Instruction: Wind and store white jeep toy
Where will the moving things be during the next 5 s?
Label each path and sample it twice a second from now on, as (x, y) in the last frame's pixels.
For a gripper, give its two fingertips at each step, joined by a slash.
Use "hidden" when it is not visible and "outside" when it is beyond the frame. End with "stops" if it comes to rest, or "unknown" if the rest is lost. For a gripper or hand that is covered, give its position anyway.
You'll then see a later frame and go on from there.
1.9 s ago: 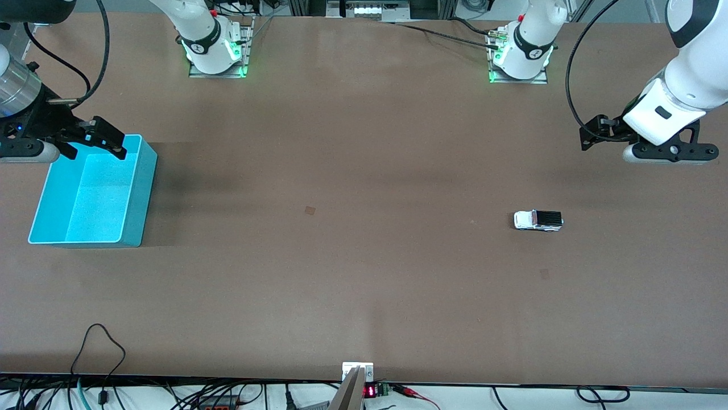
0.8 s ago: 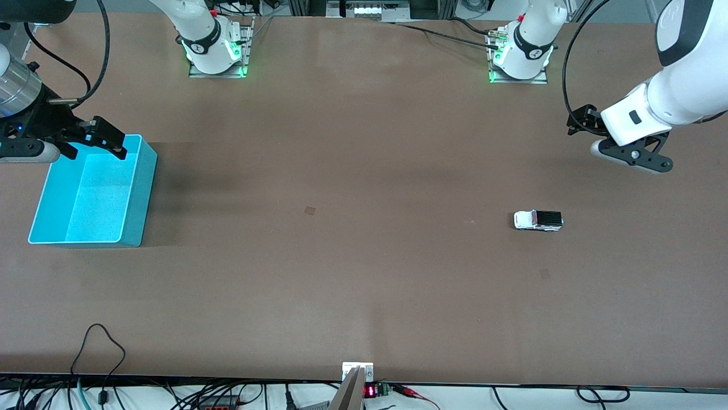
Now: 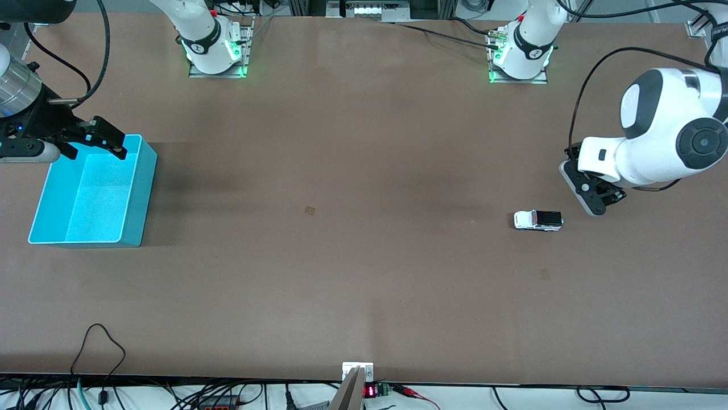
white jeep toy: (538, 220) (538, 220) (538, 220) (538, 220) (538, 219) (538, 219) (563, 220) (592, 220) (602, 220) (585, 219) (569, 218)
robot's left gripper: (568, 161)/(588, 191) (561, 181)/(574, 212) (556, 190)/(565, 221) (549, 199)/(555, 228) (541, 206)/(545, 226) (543, 210)/(545, 225) (569, 210)/(572, 225) (602, 211)/(606, 225) (608, 211)/(611, 225) (607, 203)/(610, 226) (632, 193)/(636, 225)

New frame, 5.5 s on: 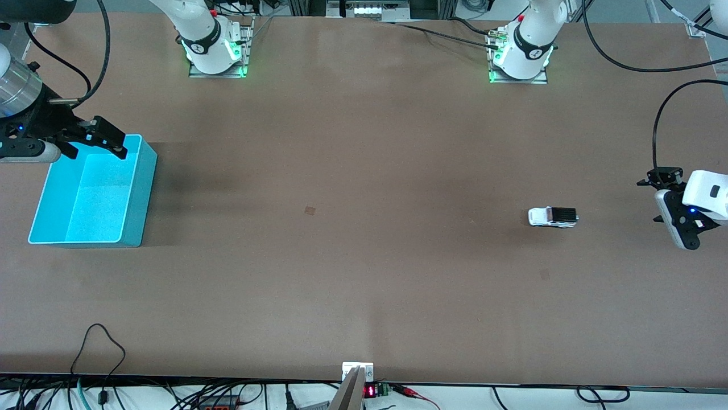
white jeep toy: (553, 216) (491, 214) (428, 211) (357, 207) (291, 204) (242, 201) (218, 199) stops
robot's left gripper: (641, 183)/(656, 215) (622, 174)/(653, 203) (612, 167)/(657, 174) (615, 158)/(661, 160) (612, 154)/(657, 155) stops
robot's right gripper: (78, 155)/(123, 155) (78, 155)/(123, 155) (77, 155)/(122, 155) (77, 154)/(122, 155) (77, 154)/(122, 155) (89, 161)/(132, 161) (123, 173)/(160, 156) (162, 200)/(182, 171) (189, 215)/(196, 184) (205, 215)/(210, 186) (210, 214)/(215, 187)

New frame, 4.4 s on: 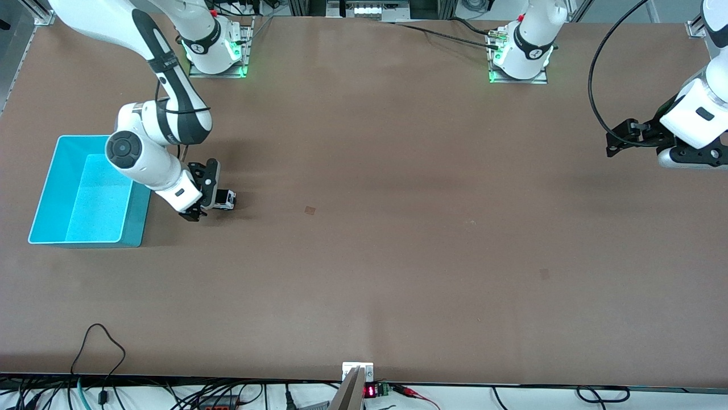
white jeep toy: (214, 199) (214, 199) (213, 201) (205, 205) (174, 203) (129, 194) (101, 187) (101, 183) (108, 181) stops
robot's right gripper: (203, 214)/(208, 185) (209, 215)/(215, 187) (213, 209)/(215, 194) (205, 214)/(210, 199) (163, 209)/(174, 195) (115, 200)/(133, 191) (88, 187)/(106, 183) (93, 184)/(110, 182) (101, 182)/(117, 181) (96, 184)/(121, 181) (78, 193)/(112, 187)

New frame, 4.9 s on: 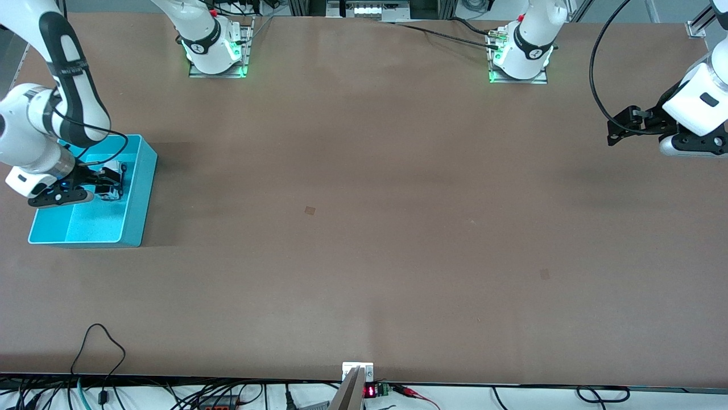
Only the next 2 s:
robot's right gripper: (84, 192)/(116, 187) (71, 193)/(108, 184) (59, 188)/(100, 180) (48, 177)/(92, 168) (63, 144)/(108, 139)

